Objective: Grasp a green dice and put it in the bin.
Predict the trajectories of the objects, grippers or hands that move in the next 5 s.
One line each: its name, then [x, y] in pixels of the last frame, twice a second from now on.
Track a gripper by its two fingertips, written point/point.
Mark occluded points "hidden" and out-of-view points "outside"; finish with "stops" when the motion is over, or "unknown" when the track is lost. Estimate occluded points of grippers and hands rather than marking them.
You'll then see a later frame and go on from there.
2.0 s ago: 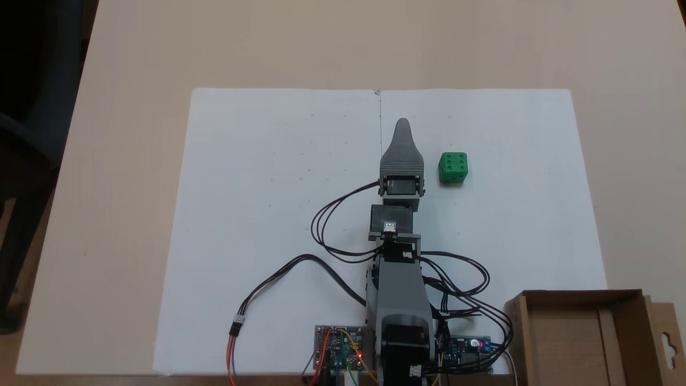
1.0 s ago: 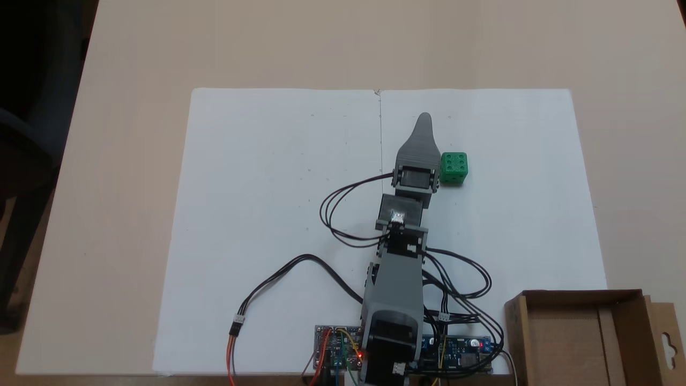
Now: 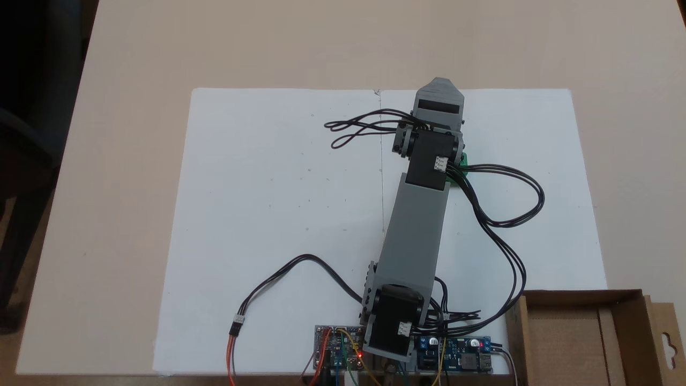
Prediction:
gripper: [450, 43]/[437, 81] [463, 133]/[440, 164] [493, 129]/[457, 154] [506, 117]/[470, 141] [519, 116]/[483, 139] [515, 106]/[481, 129] [505, 103]/[473, 127] [499, 114]/[468, 135] [496, 118]/[466, 140] [486, 126]/[465, 141] [478, 130]/[463, 141]

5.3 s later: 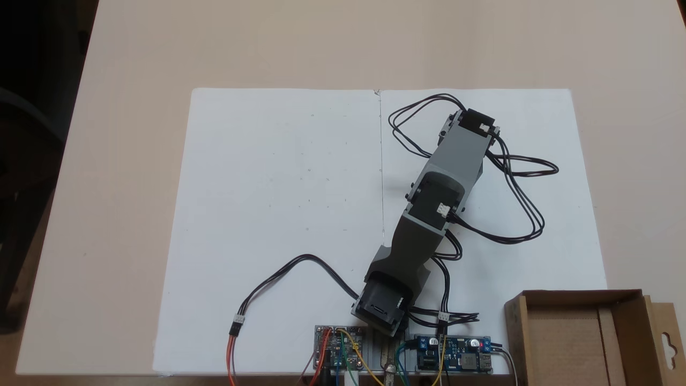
gripper: [477, 132]/[462, 143] [522, 110]/[504, 121] [619, 150]/[592, 156] outside/[673, 260] [651, 331]/[626, 319] outside/[638, 325] outside [627, 31]/[589, 68] outside/[401, 2] outside/[393, 9] [429, 52]/[420, 86]

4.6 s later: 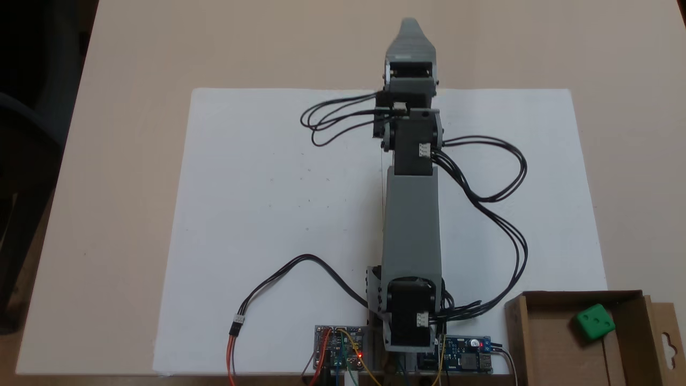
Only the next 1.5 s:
gripper: outside/[402, 29] [430, 58]/[420, 91] [412, 86]/[405, 112] [406, 121]/[399, 142]

